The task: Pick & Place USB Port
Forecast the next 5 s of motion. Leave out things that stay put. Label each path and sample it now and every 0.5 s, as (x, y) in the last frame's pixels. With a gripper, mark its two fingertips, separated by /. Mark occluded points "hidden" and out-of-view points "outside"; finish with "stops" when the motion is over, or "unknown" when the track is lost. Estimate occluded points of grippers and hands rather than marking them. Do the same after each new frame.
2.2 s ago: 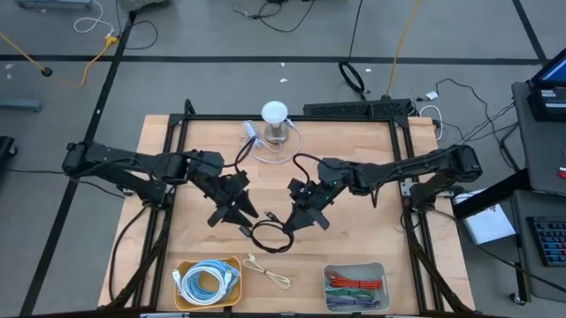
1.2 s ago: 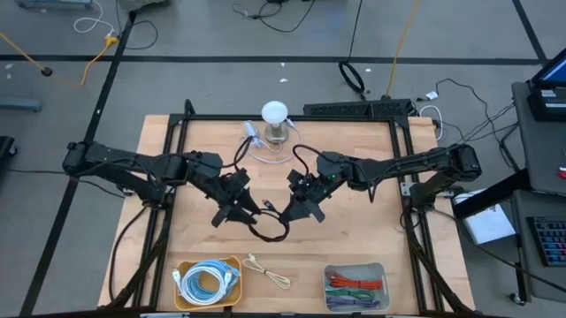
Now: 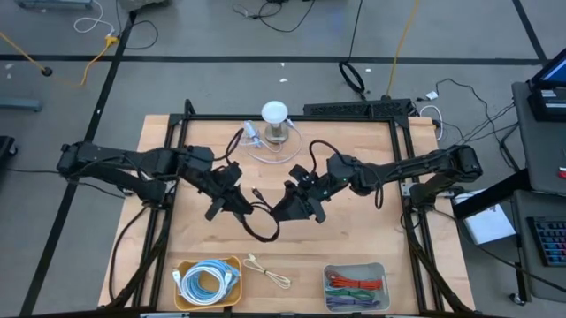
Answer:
coiled black cable: (260, 217) (222, 243) (198, 269) (200, 279) (200, 287) stops
robot's left gripper: (251, 212)/(251, 213) (218, 234)/(218, 235) (193, 260)/(193, 261) (194, 276)/(194, 278) (197, 282)/(197, 284) (197, 283)/(197, 285) (196, 286)/(196, 287) (197, 277)/(196, 286) (194, 274)/(192, 290) (193, 269)/(192, 283) (212, 224)/(214, 237)
robot's right gripper: (277, 221)/(272, 217) (277, 224)/(274, 219) (273, 214)/(271, 208) (269, 203)/(269, 197) (270, 204)/(270, 199) (270, 206)/(270, 200) (270, 206)/(270, 200) (269, 203)/(269, 197) (269, 203)/(269, 197) (270, 205)/(271, 199) (283, 235)/(286, 229)

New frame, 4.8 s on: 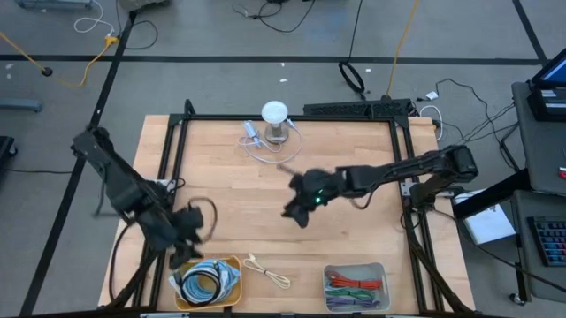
robot's left gripper: (201, 247)/(202, 261) (222, 207)/(226, 219) (250, 235)/(253, 249) (263, 264)/(261, 281) (265, 257)/(264, 274) (240, 265)/(239, 282) (208, 245)/(210, 252) stops
robot's right gripper: (280, 215)/(283, 209) (285, 259)/(287, 253) (286, 275)/(286, 269) (285, 284)/(285, 278) (290, 287)/(290, 281) (286, 283)/(286, 277) (271, 271)/(272, 265) (273, 284)/(273, 279) (278, 286)/(278, 281) (285, 277)/(286, 274) (293, 265)/(293, 265)

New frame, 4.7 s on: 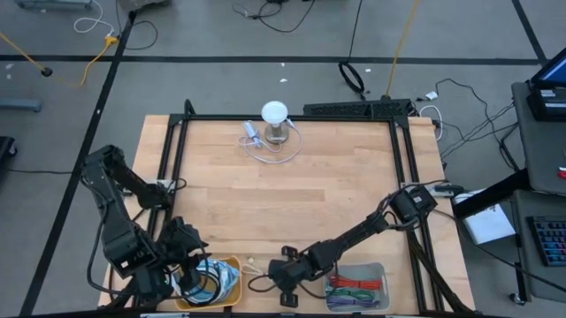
bundled cream cable: (266, 273) (274, 269) (279, 266) (279, 266) (279, 266) (279, 266) (305, 237) (343, 276) (350, 291) (348, 297) (348, 297)
robot's right gripper: (293, 276)/(293, 275) (296, 250)/(296, 250) (287, 271)/(287, 270) (286, 273)/(284, 259) (289, 264)/(285, 252) (292, 259)/(292, 259) (305, 233)/(305, 233) (367, 279)/(367, 279) (359, 301)/(359, 301) (367, 288)/(368, 281) (357, 305)/(357, 298)

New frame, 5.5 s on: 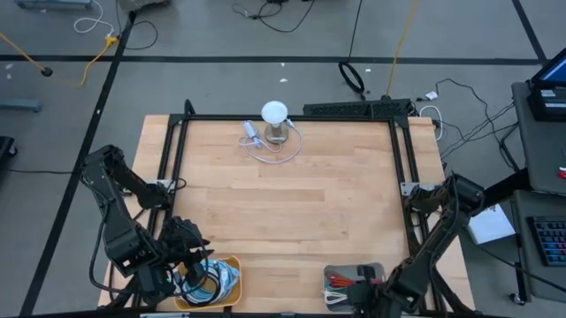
robot's left gripper: (210, 243)/(214, 250) (210, 243)/(214, 250) (210, 243)/(214, 251) (210, 243)/(214, 250) (211, 241)/(215, 248) (212, 239)/(216, 246) (211, 239)/(215, 246) (213, 236)/(217, 244) (217, 228)/(221, 236) (253, 248)/(253, 248) (257, 273)/(257, 273)
robot's right gripper: (354, 311)/(353, 301) (348, 303)/(347, 295) (350, 301)/(350, 300) (362, 300)/(362, 300) (353, 301)/(353, 298) (345, 263)/(345, 263) (357, 248)/(357, 248) (366, 259)/(366, 259) (360, 241)/(360, 241) (335, 216)/(335, 216) (326, 217)/(326, 217)

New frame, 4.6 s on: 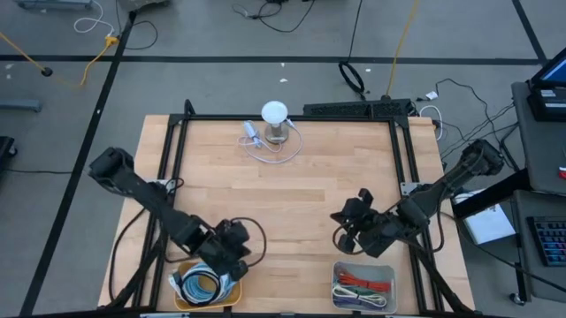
robot's left gripper: (252, 251)/(252, 252) (256, 275)/(256, 275) (244, 274)/(244, 274) (239, 280)/(239, 280) (250, 279)/(250, 279) (257, 212)/(257, 212) (211, 190)/(211, 190) (205, 191)/(205, 191) (202, 193)/(202, 193) (197, 188)/(197, 188) (197, 188)/(197, 188)
robot's right gripper: (331, 216)/(331, 216) (325, 219)/(325, 219) (321, 221)/(321, 221) (321, 220)/(321, 220) (319, 218)/(319, 218) (311, 214)/(311, 214) (326, 188)/(326, 188) (346, 199)/(346, 199) (356, 197)/(356, 197) (358, 201)/(358, 201) (359, 207)/(359, 207)

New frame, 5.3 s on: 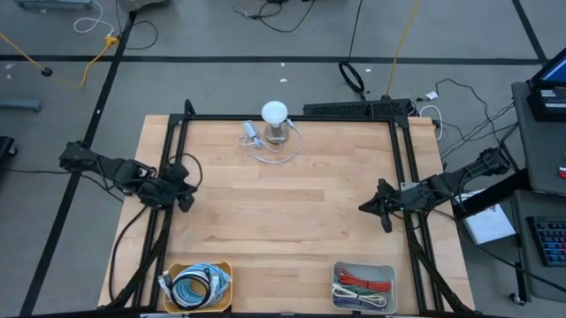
robot's left gripper: (197, 190)/(197, 190) (193, 221)/(193, 221) (195, 205)/(195, 205) (208, 212)/(208, 212) (208, 207)/(208, 207) stops

